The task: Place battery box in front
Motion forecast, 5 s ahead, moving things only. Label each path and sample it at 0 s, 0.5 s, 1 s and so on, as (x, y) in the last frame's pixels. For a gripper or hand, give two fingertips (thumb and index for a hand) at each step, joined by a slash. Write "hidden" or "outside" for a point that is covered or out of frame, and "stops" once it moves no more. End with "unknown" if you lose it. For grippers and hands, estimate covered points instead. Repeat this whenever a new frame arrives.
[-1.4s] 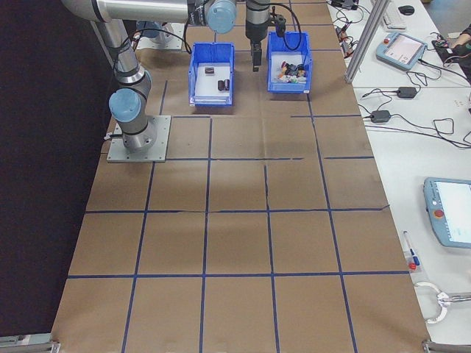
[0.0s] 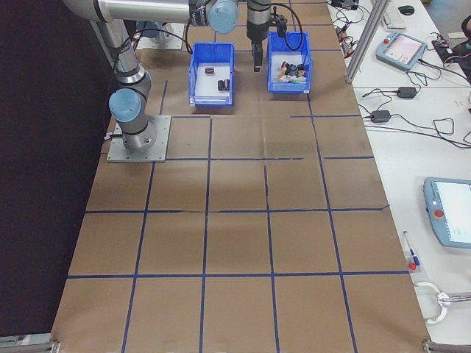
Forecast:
right gripper: (257, 71)/(257, 65) (264, 63)/(260, 56) (271, 54)/(263, 46) (279, 46)/(266, 36) (270, 39)/(252, 34) (271, 41)/(251, 38) (273, 44)/(252, 44) (277, 45)/(256, 46) (281, 46)/(261, 47) (282, 47)/(265, 48) (280, 47)/(270, 48)
left gripper: outside outside outside outside (193, 26)/(212, 30) (187, 39)/(207, 41) (181, 55)/(201, 54) (182, 60)/(201, 58) (183, 64)/(202, 62) (185, 62)/(200, 60) (187, 56)/(197, 55)

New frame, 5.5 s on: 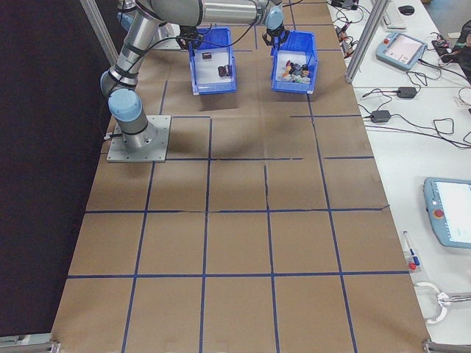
blue bin with black batteries: (213, 61) (220, 52) (227, 43) (242, 35) (263, 35) (283, 46) (291, 57) (291, 63) (290, 65) (289, 67) (287, 68)
blue bin with colourful buttons: (294, 63) (302, 67) (309, 72) (308, 87) (297, 107) (282, 118) (272, 123) (263, 123) (254, 122) (245, 120) (234, 118)
right gripper: (279, 47)/(274, 48) (285, 51)/(281, 51) (291, 54)/(287, 54) (289, 67)/(285, 67) (276, 87)/(272, 87) (260, 101)/(255, 101) (249, 106)/(245, 106) (240, 106)/(236, 106) (231, 105)/(226, 105) (221, 103)/(217, 103) (212, 101)/(208, 101)
left gripper: (189, 50)/(194, 50) (199, 39)/(203, 39) (209, 28)/(213, 28) (225, 19)/(229, 19) (246, 20)/(249, 20) (263, 31)/(267, 31) (270, 45)/(274, 45) (270, 52)/(274, 52) (269, 54)/(273, 54) (266, 55)/(275, 55) (261, 55)/(279, 54)

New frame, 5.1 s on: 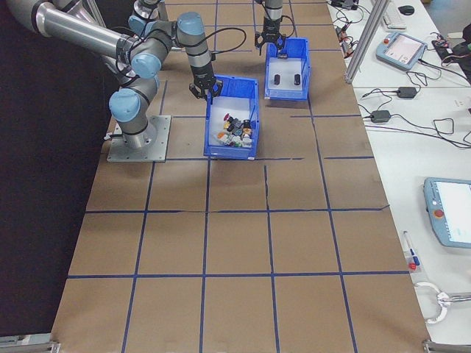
blue bin with colourful buttons: (232, 118) (227, 107) (222, 96) (225, 88) (227, 81) (227, 76) (226, 78) stops
right gripper: (210, 100)/(205, 100) (206, 89)/(201, 89) (202, 79)/(197, 79) (205, 71)/(201, 71) (207, 65)/(202, 65) (208, 60)/(202, 61) (213, 58)/(201, 60) (218, 55)/(200, 60) (229, 51)/(209, 52) (242, 56)/(227, 50) (251, 61)/(243, 53)

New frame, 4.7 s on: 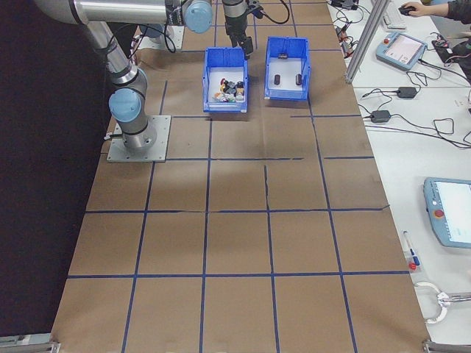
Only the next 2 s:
right gripper: (247, 60)/(235, 51) (254, 63)/(249, 55) (260, 66)/(262, 59) stops
person's hand: (408, 13)/(401, 8) (412, 11)/(407, 6) (416, 9)/(413, 4) outside outside

